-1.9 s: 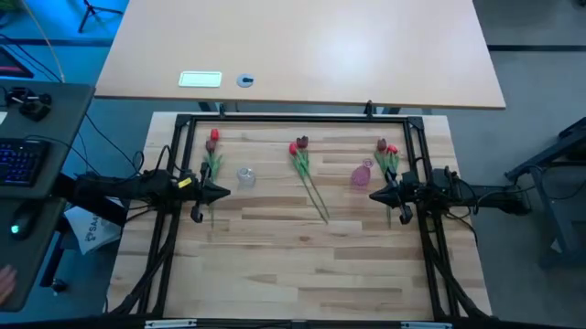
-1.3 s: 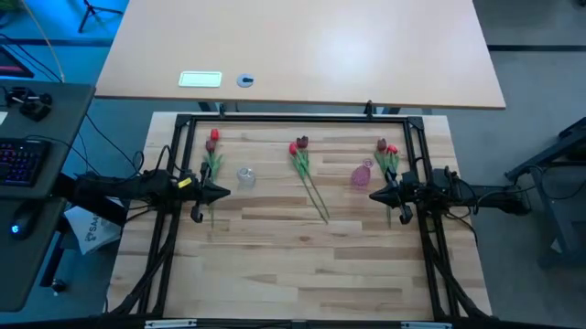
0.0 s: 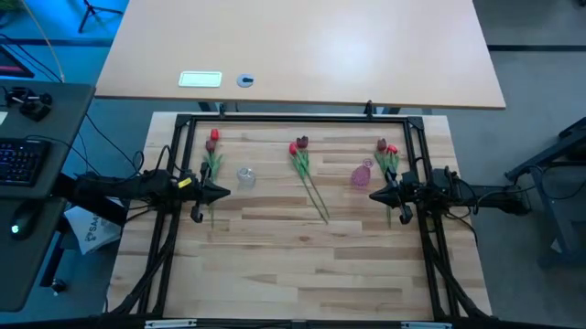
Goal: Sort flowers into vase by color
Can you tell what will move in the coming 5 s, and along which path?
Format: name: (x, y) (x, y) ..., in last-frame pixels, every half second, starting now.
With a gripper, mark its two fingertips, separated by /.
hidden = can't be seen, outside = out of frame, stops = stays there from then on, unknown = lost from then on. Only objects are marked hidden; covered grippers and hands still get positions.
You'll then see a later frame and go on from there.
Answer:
dark burgundy tulip: (309, 171) (309, 171) (309, 171) (309, 171) (309, 171) (309, 171) (312, 165) (319, 151) (334, 131) (377, 115) (382, 112)
robot's right gripper: (369, 197)/(369, 196) (382, 174)/(382, 174) (357, 178)/(357, 178) (306, 164)/(310, 161) (306, 174)/(312, 170) (308, 175)/(314, 170) (310, 175)/(310, 175) (298, 143)/(298, 143) (334, 142)/(334, 142) (370, 125)/(370, 125) (374, 123)/(374, 123)

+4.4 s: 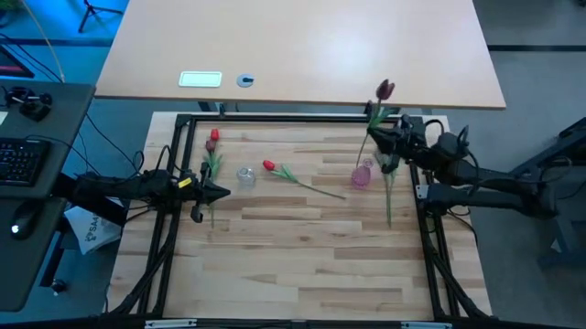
dark burgundy tulip: (375, 116) (383, 111) (379, 116) (376, 122) (371, 131) (365, 140) (365, 140) (365, 140) (366, 137) (366, 133) (362, 135)
robot's right gripper: (366, 128)/(366, 128) (375, 122)/(375, 122) (371, 128)/(371, 128) (370, 130)/(371, 128) (371, 144)/(376, 137) (386, 163)/(393, 154) (389, 185)/(397, 181) (388, 180)/(397, 177) (388, 177)/(396, 175) (371, 176)/(376, 175) (367, 168)/(370, 166)

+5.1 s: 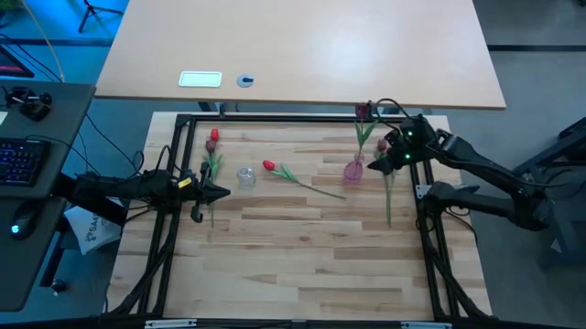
dark burgundy tulip: (385, 174) (385, 174) (385, 174) (385, 174) (385, 174) (384, 171) (384, 153) (382, 142) (379, 136) (377, 130) (374, 127)
robot's right gripper: (368, 167)/(372, 165) (388, 149)/(395, 151) (387, 156)/(394, 159) (385, 171)/(393, 171) (383, 177)/(391, 177) (386, 178)/(390, 177) (384, 166)/(384, 166) (395, 128)/(395, 128) (381, 139)/(381, 139) (365, 141)/(365, 141) (380, 127)/(380, 127)

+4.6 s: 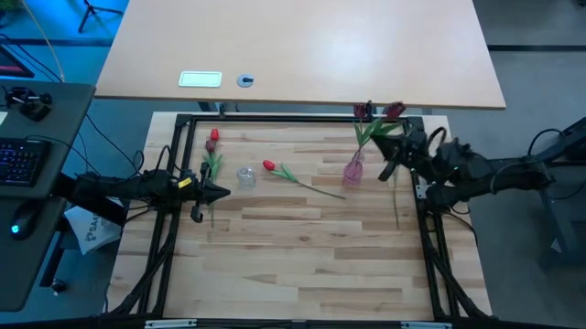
dark burgundy tulip: (376, 129) (374, 127) (371, 124) (369, 128) (367, 139) (370, 153) (374, 159) (376, 155) stops
robot's right gripper: (370, 134)/(370, 134) (376, 129)/(376, 129) (368, 126)/(368, 126) (368, 129)/(368, 129) (362, 137)/(368, 131) (365, 151)/(375, 137) (376, 162)/(385, 148) (379, 140)/(388, 126) (359, 173)/(356, 160) (341, 239)/(335, 223) (320, 261)/(321, 248)

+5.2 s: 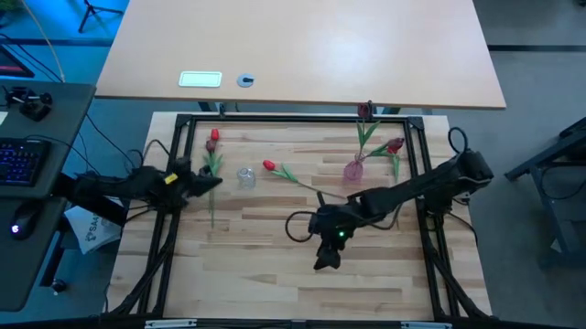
dark burgundy tulip: (211, 176) (211, 176) (211, 176) (211, 176) (213, 176) (216, 173) (217, 165) (218, 156) (263, 144) (292, 139) (300, 145)
robot's left gripper: (222, 180)/(222, 180) (225, 172)/(226, 174) (218, 191)/(225, 194) (206, 174)/(215, 176) (208, 174)/(217, 175) (213, 175)/(221, 177) (219, 172)/(220, 172) (220, 157)/(220, 157) (259, 138)/(259, 138) (309, 154)/(309, 154) (311, 160)/(311, 160)
robot's right gripper: (316, 269)/(319, 257) (315, 236)/(320, 224) (356, 244)/(361, 230) (361, 237)/(367, 227) (359, 235)/(365, 225) (356, 233)/(363, 223) (355, 231)/(362, 221) (349, 230)/(355, 221) (330, 219)/(327, 211) (338, 189)/(336, 172) (313, 173)/(318, 158)

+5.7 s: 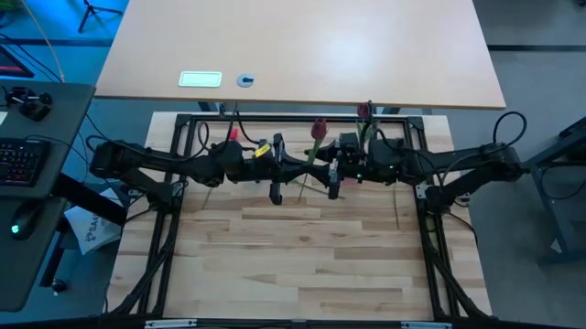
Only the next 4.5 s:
dark burgundy tulip: (311, 154) (314, 153) (316, 152) (329, 145) (348, 133) (368, 122) (372, 117) (366, 122) (365, 127) (363, 133)
robot's left gripper: (312, 165)/(312, 165) (313, 163)/(313, 163) (313, 164)/(313, 164) (299, 158)/(301, 166) (271, 158)/(273, 165) (264, 150)/(266, 157) stops
robot's right gripper: (301, 165)/(305, 153) (303, 160)/(304, 156) (304, 160)/(304, 160) (333, 153)/(333, 153) (352, 149)/(352, 149) (371, 114)/(371, 114) (366, 115)/(366, 115) (360, 123)/(360, 123) (359, 129)/(360, 128) (353, 140)/(360, 134)

